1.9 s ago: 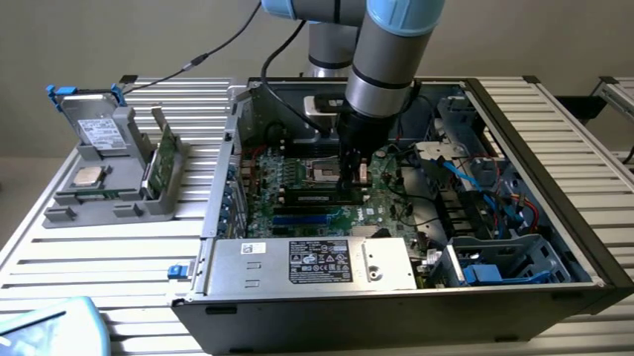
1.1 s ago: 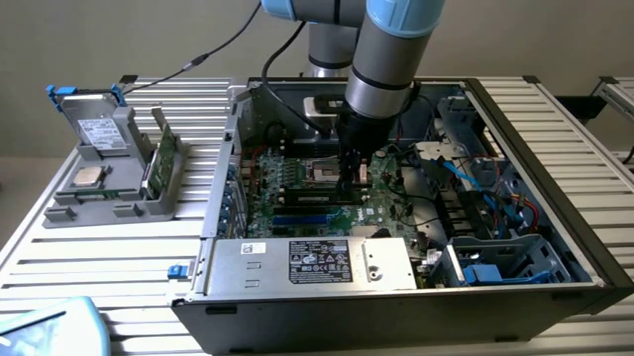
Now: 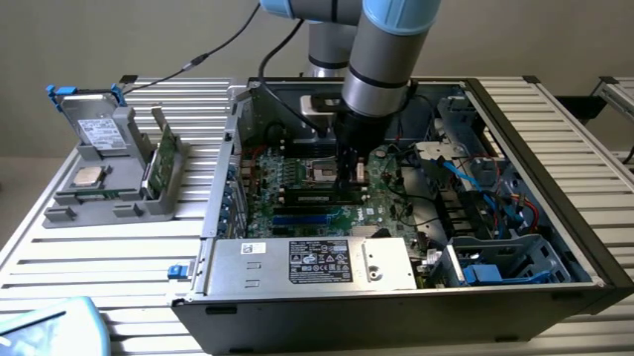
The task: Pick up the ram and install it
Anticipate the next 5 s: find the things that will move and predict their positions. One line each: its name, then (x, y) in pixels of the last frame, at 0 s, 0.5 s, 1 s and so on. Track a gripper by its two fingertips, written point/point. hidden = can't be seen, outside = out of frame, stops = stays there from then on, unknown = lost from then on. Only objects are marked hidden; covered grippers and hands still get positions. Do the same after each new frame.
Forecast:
gripper: (340, 191)/(340, 191) (337, 190)/(337, 190) (333, 189)/(333, 189) (327, 188)/(327, 188) (321, 187)/(321, 187) (316, 187)/(316, 188) (315, 189)/(315, 189) (317, 189)/(317, 190) stops

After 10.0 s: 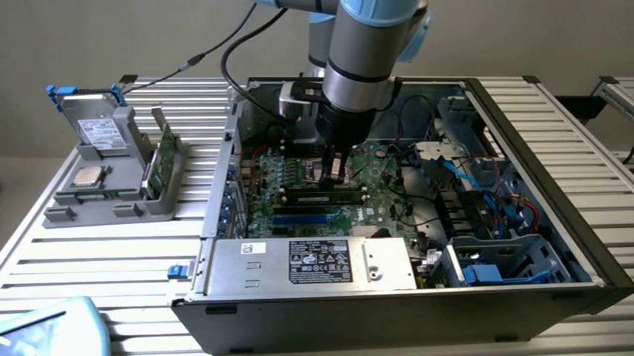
gripper: (326, 186)/(326, 187) (327, 188)/(327, 188) (329, 190)/(329, 190) (330, 192)/(330, 192) (332, 194)/(332, 194) (336, 194)/(336, 194) stops

